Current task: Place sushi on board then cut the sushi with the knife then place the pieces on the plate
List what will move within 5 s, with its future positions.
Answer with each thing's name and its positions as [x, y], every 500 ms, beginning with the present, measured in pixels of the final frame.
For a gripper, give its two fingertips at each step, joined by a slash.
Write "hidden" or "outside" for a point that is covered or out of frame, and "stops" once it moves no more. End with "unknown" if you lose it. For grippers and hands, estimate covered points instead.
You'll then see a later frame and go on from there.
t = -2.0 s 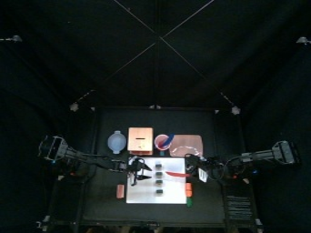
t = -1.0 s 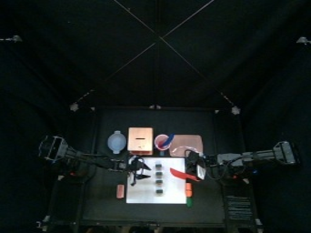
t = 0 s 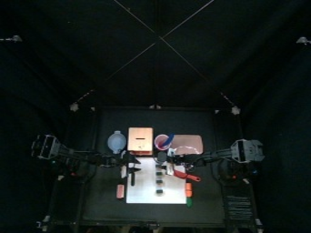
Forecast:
sushi roll piece: [158, 167] [158, 167] [158, 167] [159, 167] [161, 166] [162, 165] [163, 165] [172, 154] [177, 150] stops
right gripper: [160, 161]/[160, 168] [157, 162]/[157, 169] [157, 163]/[157, 169] [158, 164]/[158, 169] [160, 164]/[160, 169] [161, 163]/[161, 168] [162, 162]/[162, 168] [171, 152]/[172, 157] [175, 147]/[176, 153] [173, 149]/[174, 157] [165, 161]/[165, 168]

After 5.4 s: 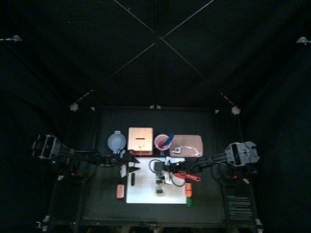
sushi roll piece: [159, 174] [162, 171] [170, 163] [182, 150] [184, 149] hidden [184, 149] [184, 149] [184, 149] hidden hidden
sushi roll piece: [159, 182] [159, 182] [159, 182] [159, 182] [159, 182] [159, 182] [159, 182] [159, 182] [162, 178] [172, 165] [180, 156]
right gripper: [158, 171]/[158, 178] [161, 169]/[161, 174] [169, 160]/[169, 166] [181, 147]/[181, 152] [182, 145]/[184, 152] [173, 158]/[173, 166] [163, 171]/[163, 178] [158, 177]/[159, 184] [160, 176]/[161, 181] [170, 162]/[171, 167] [179, 153]/[179, 159]

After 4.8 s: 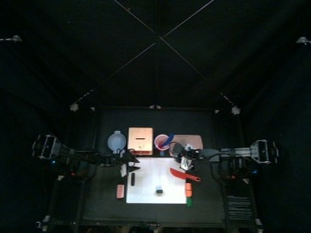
sushi roll piece: [177, 157] [183, 155] [190, 152] [192, 151] [192, 151] [192, 151] [192, 151] [192, 151] hidden [192, 151] [192, 151]
sushi roll piece: [159, 192] [159, 192] [159, 192] [159, 192] [159, 192] [159, 192] [159, 192] [164, 181] [176, 158] [186, 145] [188, 144]
right gripper: [176, 155]/[176, 160] [182, 152]/[183, 157] [188, 149]/[190, 154] [182, 156]/[183, 163] [169, 171]/[169, 179] [160, 186]/[162, 194] [158, 189]/[159, 195] [163, 179]/[163, 184] [175, 155]/[176, 160] [184, 143]/[186, 147] [186, 141]/[189, 147]

